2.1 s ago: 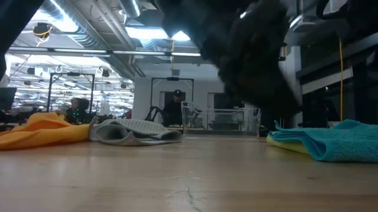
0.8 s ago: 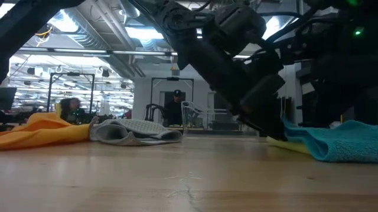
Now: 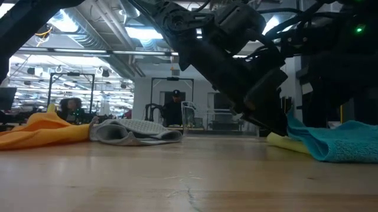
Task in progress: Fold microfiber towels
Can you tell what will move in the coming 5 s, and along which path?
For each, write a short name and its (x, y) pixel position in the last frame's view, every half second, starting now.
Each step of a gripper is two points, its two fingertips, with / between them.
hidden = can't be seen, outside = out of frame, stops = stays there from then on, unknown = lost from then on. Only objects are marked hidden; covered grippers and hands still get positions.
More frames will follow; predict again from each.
teal microfiber towel: (338, 141) (339, 140) (337, 127) (334, 132) (333, 136) (332, 139) stops
robot's left gripper: (290, 131)/(296, 131) (302, 122)/(308, 121) (308, 102)/(314, 100) (282, 117)/(288, 116) (264, 129)/(269, 128) (248, 117)/(250, 113) (261, 110)/(261, 109) (270, 104)/(271, 102) (283, 93)/(283, 97) (315, 110)/(318, 125) (305, 137)/(312, 147)
robot's right gripper: (303, 123)/(305, 120) (296, 118)/(298, 114) (296, 100)/(299, 97) (300, 106)/(303, 103) (333, 90)/(333, 90) outside outside outside outside outside outside

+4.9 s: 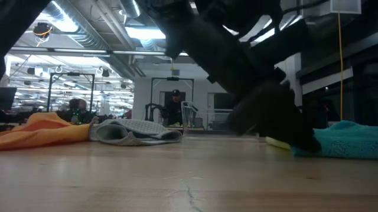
teal microfiber towel: (332, 140) (332, 140) (333, 139) (332, 135) (329, 119) (321, 110) (307, 106) (299, 105) (305, 107) (315, 111) (325, 119)
robot's left gripper: (309, 134)/(314, 147) (295, 144)/(300, 152) (305, 159)/(306, 161) (297, 146)/(297, 146) (294, 100)/(294, 100) (289, 85)/(289, 85) (285, 77)/(285, 77) (279, 78)/(279, 78) (286, 80)/(286, 80) (295, 85)/(295, 85) (300, 111)/(300, 111)
robot's right gripper: outside outside outside outside outside (345, 84)/(345, 83) (323, 77)/(323, 77) (312, 78)/(312, 77) (333, 85)/(333, 85) (350, 100)/(350, 100) (377, 111)/(377, 110)

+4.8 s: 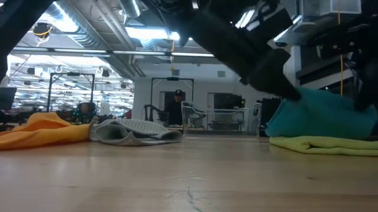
teal microfiber towel: (322, 115) (329, 123) (330, 128) (329, 131) stops
robot's left gripper: (298, 96)/(298, 96) (303, 120)/(303, 120) (297, 126)/(301, 127) (286, 119)/(290, 120) (187, 61)/(185, 59) (146, 36)/(143, 34) (128, 62)/(125, 60) (134, 92)/(133, 90) (155, 77)/(155, 73) (139, 90)/(140, 87) (110, 103)/(109, 101)
robot's right gripper: (364, 106)/(364, 106) outside outside outside outside (313, 89)/(314, 96) (296, 87)/(300, 93) (284, 84)/(289, 89) stops

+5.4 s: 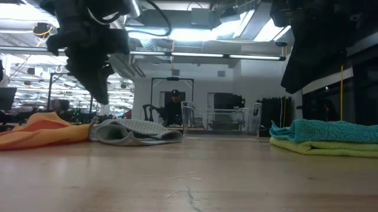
grey waffle-weave towel: (135, 132) (135, 132) (135, 132) (135, 132) (135, 131) (140, 110) (139, 106) (137, 101) (135, 91) (139, 106) (124, 112)
robot's left gripper: (104, 104)/(100, 103) (98, 119)/(90, 119) (99, 127)/(90, 129) (96, 128)/(93, 128) (114, 105)/(114, 105) (139, 26)/(139, 26) (148, 4)/(148, 4) (157, 0)/(157, 0) outside outside outside
robot's right gripper: (285, 83)/(289, 89) (285, 83)/(289, 89) (284, 83)/(289, 89) (284, 83)/(288, 89) (273, 78)/(279, 85) (248, 71)/(257, 78) (192, 78)/(200, 84) (165, 104)/(177, 109) (157, 101)/(169, 108) (173, 91)/(184, 97) (196, 59)/(204, 66)

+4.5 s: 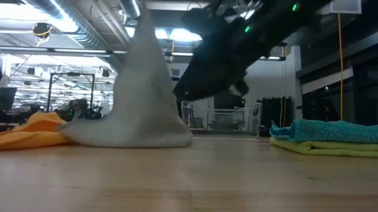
grey waffle-weave towel: (139, 106) (124, 112) (110, 117) (111, 108) (115, 109) (139, 107) (171, 96) (159, 93) (157, 94) (160, 100) (158, 109)
robot's left gripper: outside outside (99, 15)/(99, 15) outside (184, 31)/(184, 31) (196, 10)/(196, 10) outside outside outside (164, 3)/(164, 3) (150, 44)/(150, 44)
robot's right gripper: (173, 91)/(184, 97) (196, 59)/(204, 66) (185, 39)/(189, 53) (173, 33)/(180, 46) (168, 26)/(178, 40) (174, 61)/(185, 71) (191, 87)/(202, 92) (190, 84)/(201, 91) (108, 72)/(122, 81) (162, 127)/(174, 122) (247, 117)/(254, 107)

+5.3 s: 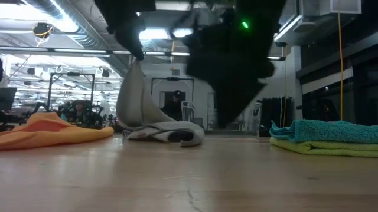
grey waffle-weave towel: (152, 117) (148, 120) (148, 120) (148, 120) (148, 120) (152, 119) (162, 115) (170, 84) (189, 58) (199, 59) (187, 71)
robot's left gripper: (141, 60)/(141, 60) (135, 69)/(135, 69) (135, 69)/(135, 69) (135, 70)/(135, 70) (135, 70)/(135, 70) (135, 70)/(135, 70) (137, 62)/(137, 62) (142, 10)/(142, 10) (129, 4)/(129, 4) (129, 0)/(129, 0) (124, 1)/(124, 1)
robot's right gripper: (221, 125)/(230, 120) (180, 119)/(197, 121) (188, 143)/(205, 145) (176, 132)/(193, 135) (181, 143)/(197, 143) (192, 145)/(198, 145) (233, 104)/(233, 104) (224, 39)/(224, 39) outside outside (255, 16)/(256, 16)

